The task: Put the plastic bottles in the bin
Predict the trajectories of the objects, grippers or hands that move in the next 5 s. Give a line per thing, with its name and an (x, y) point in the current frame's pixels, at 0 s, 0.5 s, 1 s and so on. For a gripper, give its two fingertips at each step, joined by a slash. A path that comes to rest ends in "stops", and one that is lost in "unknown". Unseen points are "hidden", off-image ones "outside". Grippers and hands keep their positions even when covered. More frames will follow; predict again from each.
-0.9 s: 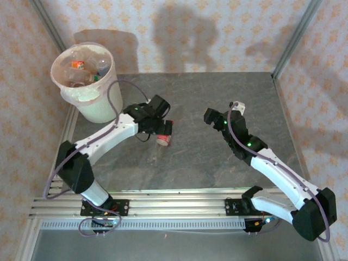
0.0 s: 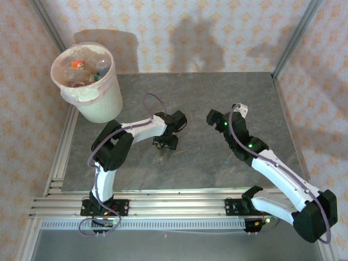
clear plastic bottle with red label and cap: (163, 139) (163, 134) (161, 125) (146, 103) (100, 66) (61, 36) (62, 46) (74, 60) (85, 64) (87, 64) (88, 64)
robot's left gripper: (160, 144)/(171, 147) (162, 142)/(171, 145) (162, 130)/(172, 132) (143, 105)/(154, 105) (104, 70)/(118, 69) (59, 44)/(71, 37) (57, 51)/(65, 42) (67, 68)/(74, 60) (67, 61)/(84, 47) (81, 48)/(95, 39) (91, 55)/(100, 50)
robot's right gripper: (214, 112)/(232, 119) (211, 113)/(230, 120) (200, 113)/(218, 117) (187, 114)/(203, 114) (179, 109)/(196, 107) (178, 107)/(195, 106) (182, 105)/(200, 104) (184, 105)/(201, 105) (184, 105)/(202, 105) (184, 106)/(202, 106) (186, 107)/(204, 108)

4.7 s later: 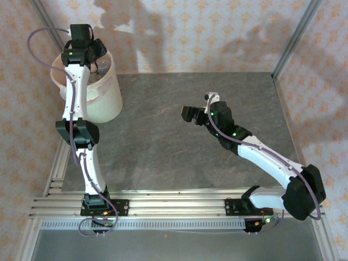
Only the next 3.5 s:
robot's left gripper: (89, 53)/(99, 47) (91, 55)/(101, 50) (81, 52)/(98, 43) (60, 55)/(82, 42) (54, 106)/(75, 91) (70, 141)/(87, 126) (88, 137)/(106, 129) (102, 124)/(121, 121)
robot's right gripper: (185, 107)/(203, 108) (186, 107)/(204, 107) (199, 104)/(218, 105) (227, 105)/(249, 110) (256, 118)/(275, 128) (244, 123)/(262, 129) (236, 119)/(254, 123) (234, 119)/(252, 123)

